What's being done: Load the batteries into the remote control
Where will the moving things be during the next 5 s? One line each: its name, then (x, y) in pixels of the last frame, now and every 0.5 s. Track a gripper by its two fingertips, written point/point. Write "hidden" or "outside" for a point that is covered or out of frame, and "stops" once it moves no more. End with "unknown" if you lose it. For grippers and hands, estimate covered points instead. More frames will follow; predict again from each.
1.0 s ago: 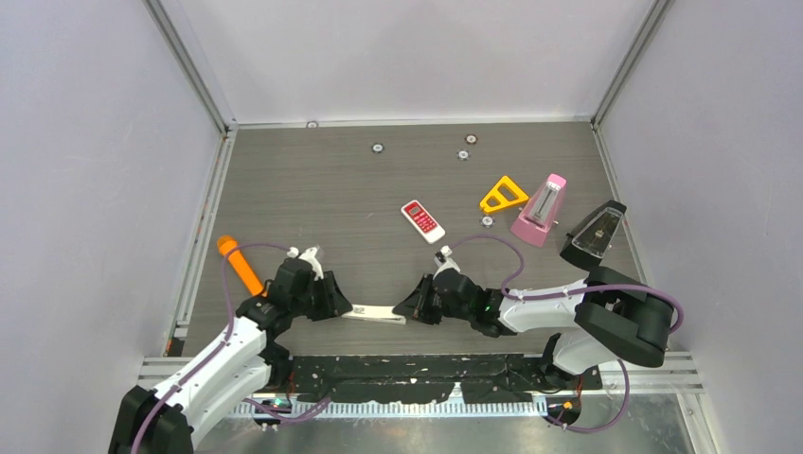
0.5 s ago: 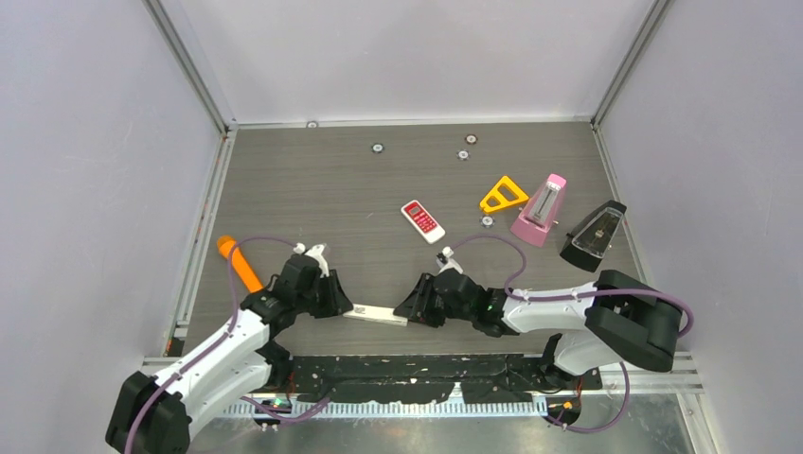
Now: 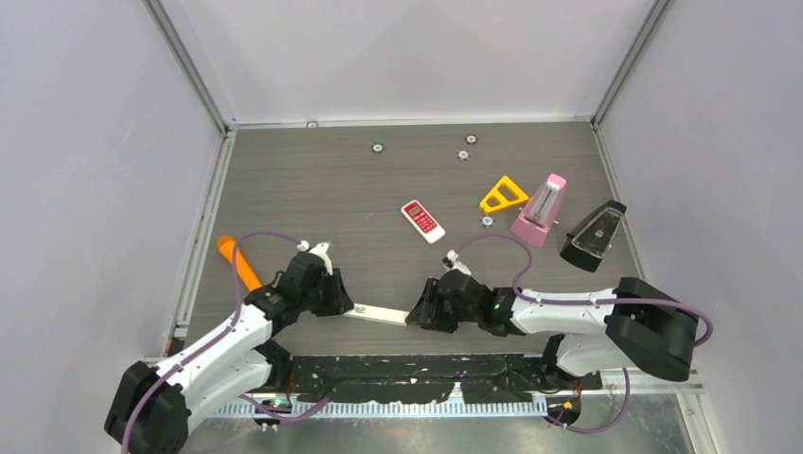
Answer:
robot's left gripper: (345, 306)/(352, 306) (344, 307)/(353, 306) (346, 307)/(352, 306) (347, 304)/(351, 303) (346, 303)/(351, 302) (347, 303)/(351, 303) (349, 303)/(352, 303) (350, 303)/(353, 303) (350, 299)/(352, 299) (328, 271)/(350, 269) (299, 273)/(328, 270)
robot's right gripper: (407, 320)/(421, 324) (406, 320)/(419, 323) (405, 321)/(408, 321) (402, 322)/(405, 323) (403, 320)/(407, 321) (406, 315)/(412, 316) (409, 314)/(412, 314) (408, 316)/(410, 316) (408, 315)/(410, 316) (397, 294)/(420, 289) (393, 321)/(409, 296)

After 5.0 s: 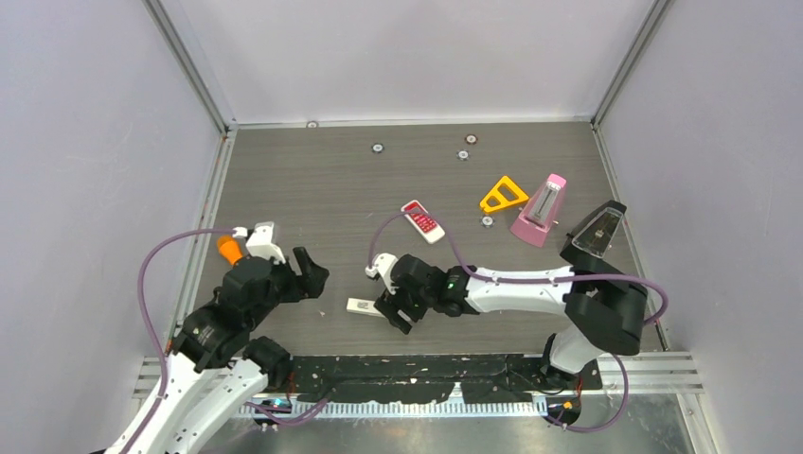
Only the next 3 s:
slim white remote control: (379, 309) (388, 277) (398, 245) (392, 240) stops
robot's left gripper: (297, 273)/(327, 270) (290, 279)/(321, 277) (288, 285)/(324, 282) (283, 303)/(320, 294) (269, 294)/(306, 288) (237, 292)/(275, 288) (216, 299)/(253, 299)
robot's right gripper: (393, 322)/(408, 297) (393, 318)/(398, 306) (406, 263)/(416, 256) (396, 254)/(409, 245) (397, 242)/(428, 223) (529, 218)/(574, 215) (628, 239)/(669, 234)

